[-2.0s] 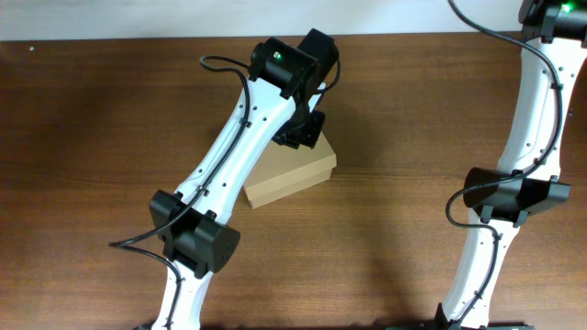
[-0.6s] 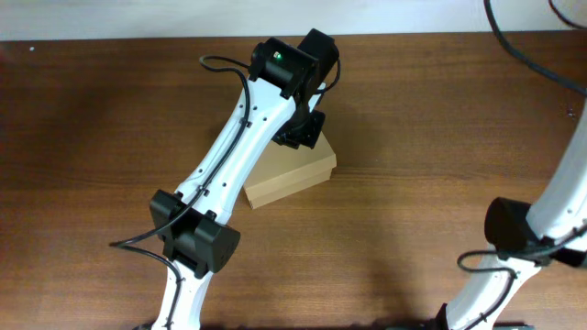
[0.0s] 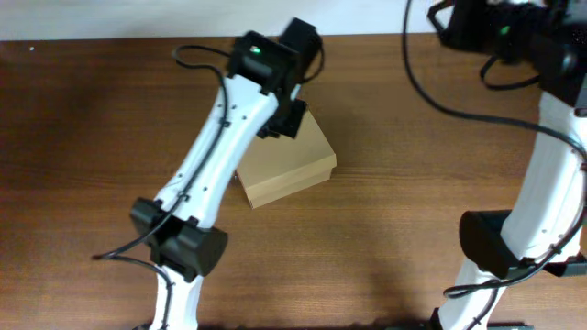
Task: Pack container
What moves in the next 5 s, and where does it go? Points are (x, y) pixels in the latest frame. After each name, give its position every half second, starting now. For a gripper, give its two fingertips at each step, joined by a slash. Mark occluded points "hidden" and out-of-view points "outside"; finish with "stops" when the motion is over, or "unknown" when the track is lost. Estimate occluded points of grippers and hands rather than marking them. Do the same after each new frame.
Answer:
robot's left gripper: (270, 129)/(270, 129) (260, 153)/(260, 153) (280, 166)/(280, 166) (284, 178)/(284, 178) (225, 161)/(225, 161) (215, 184)/(215, 184) (227, 152)/(227, 152) (243, 132)/(243, 132) (219, 135)/(225, 135) (136, 89)/(176, 81) (133, 94)/(177, 85)
robot's right gripper: (426, 19)/(448, 22) (416, 50)/(440, 52) (408, 88)/(430, 89) (407, 86)/(432, 88) (408, 91)/(431, 92) (394, 134)/(414, 135) (370, 140)/(390, 138) (369, 140)/(389, 138) (362, 102)/(382, 100) (434, 37)/(470, 41) (438, 37)/(491, 43)

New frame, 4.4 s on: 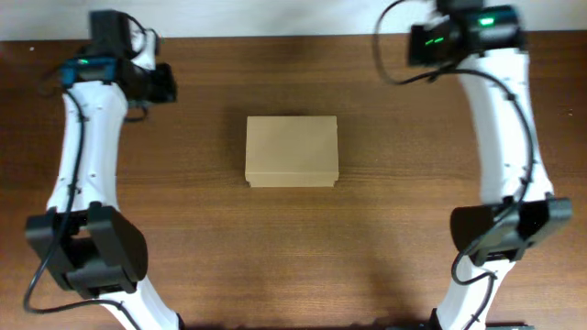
robot's left gripper: (155, 92)/(176, 88) (133, 94)/(177, 85) (133, 94)/(177, 85) (133, 94)/(177, 85) (132, 94)/(177, 85) (132, 94)/(177, 85) (132, 94)/(177, 85) (132, 94)/(177, 85) (153, 108)/(199, 104) (150, 141)/(204, 144) (114, 180)/(175, 177)
robot's right gripper: (417, 48)/(444, 49) (438, 37)/(491, 43) (439, 37)/(491, 43) (462, 12)/(524, 22) (462, 146)/(521, 157) (437, 206)/(487, 215) (429, 212)/(477, 221) stops

